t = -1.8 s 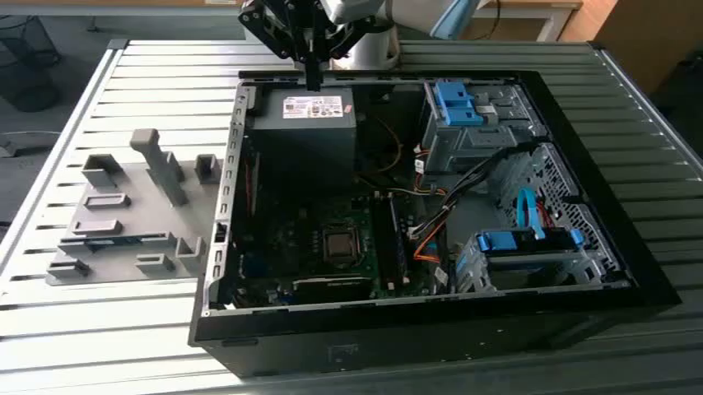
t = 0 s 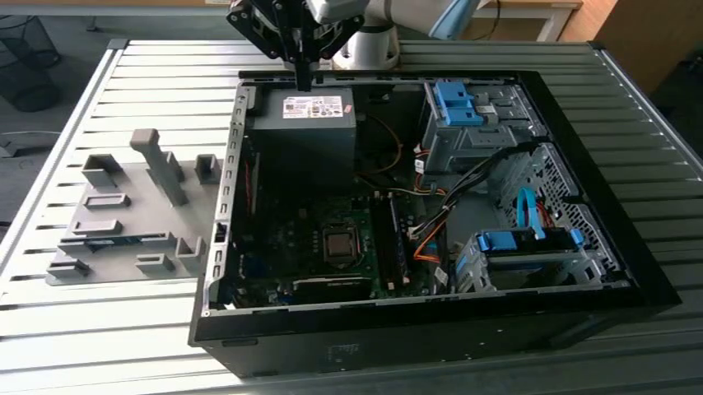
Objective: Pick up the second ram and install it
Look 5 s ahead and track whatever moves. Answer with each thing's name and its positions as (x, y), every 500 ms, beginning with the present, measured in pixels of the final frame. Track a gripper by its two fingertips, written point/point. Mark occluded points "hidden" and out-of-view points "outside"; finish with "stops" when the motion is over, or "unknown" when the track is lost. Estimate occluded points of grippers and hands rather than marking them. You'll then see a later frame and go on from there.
gripper: (306, 93)/(306, 93) (302, 93)/(301, 93) (298, 94)/(297, 94) (293, 94)/(292, 94) (288, 94)/(287, 94) (283, 94)/(283, 94) (279, 94)/(278, 94) (274, 95)/(274, 95) (270, 95)/(270, 95) (266, 95)/(265, 95) (262, 95)/(261, 95)

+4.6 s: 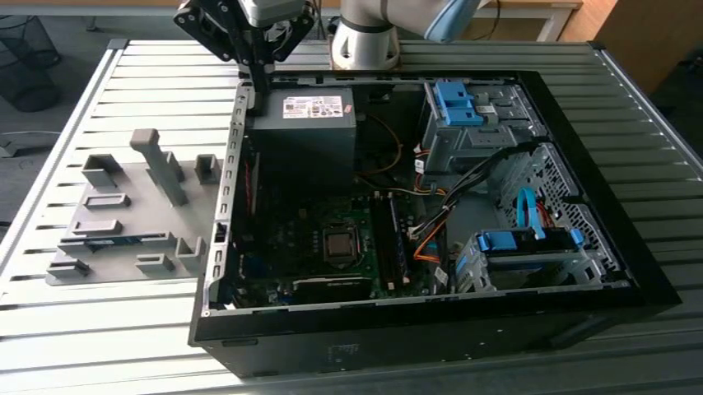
gripper: (265, 95)/(265, 95) (261, 95)/(261, 95) (256, 95)/(256, 95) (251, 96)/(250, 96) (246, 96)/(245, 96) (240, 96)/(240, 96) (236, 96)/(235, 96) (218, 97)/(218, 97) (213, 97)/(213, 97) (209, 97)/(208, 97) (203, 97)/(203, 97)

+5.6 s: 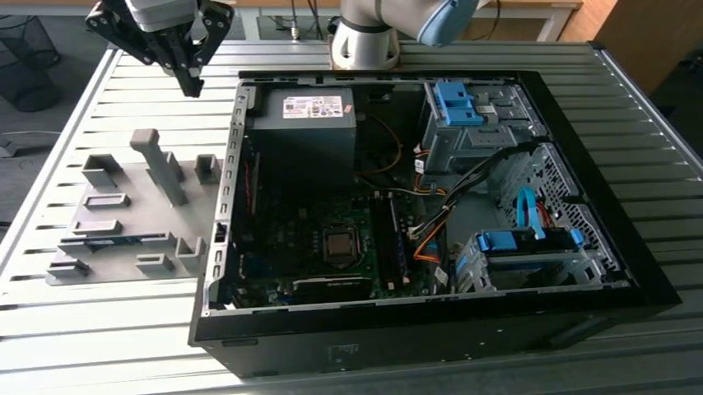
gripper: (197, 97)/(197, 97) (195, 97)/(194, 97) (194, 98)/(193, 97) (193, 98)/(192, 98) (191, 98)/(191, 98) (190, 98)/(189, 98) (188, 98)/(187, 98) (174, 98)/(173, 98) (173, 98)/(172, 98) stops

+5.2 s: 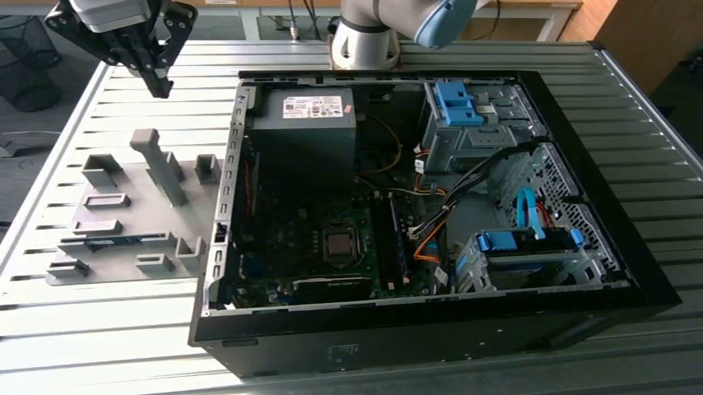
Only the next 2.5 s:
gripper: (167, 98)/(167, 98) (165, 98)/(165, 98) (155, 98)/(154, 98) (135, 105)/(135, 105) (123, 116)/(123, 116) (111, 122)/(110, 122)

